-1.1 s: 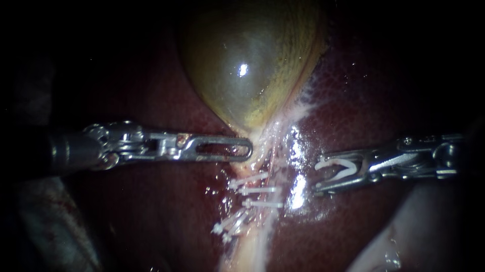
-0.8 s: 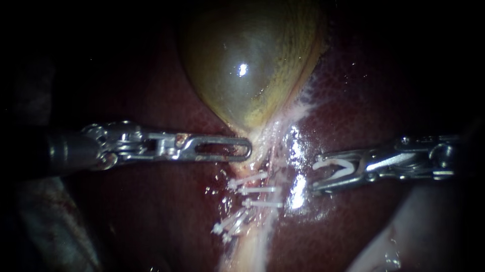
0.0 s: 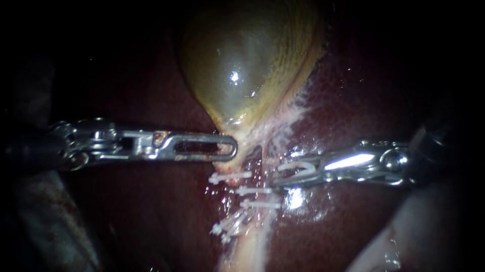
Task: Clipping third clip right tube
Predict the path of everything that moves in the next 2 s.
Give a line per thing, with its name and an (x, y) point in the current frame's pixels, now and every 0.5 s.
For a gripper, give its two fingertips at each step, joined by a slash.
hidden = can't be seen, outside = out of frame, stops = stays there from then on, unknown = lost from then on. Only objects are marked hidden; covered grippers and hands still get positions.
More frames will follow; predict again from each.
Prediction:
white surgical clip: (296, 172) (281, 168) (270, 164) (264, 165) (260, 163)
right gripper: (280, 164)/(273, 187) (266, 159)/(259, 182) (256, 156)/(250, 178) (249, 157)/(247, 178) (245, 159)/(244, 171)

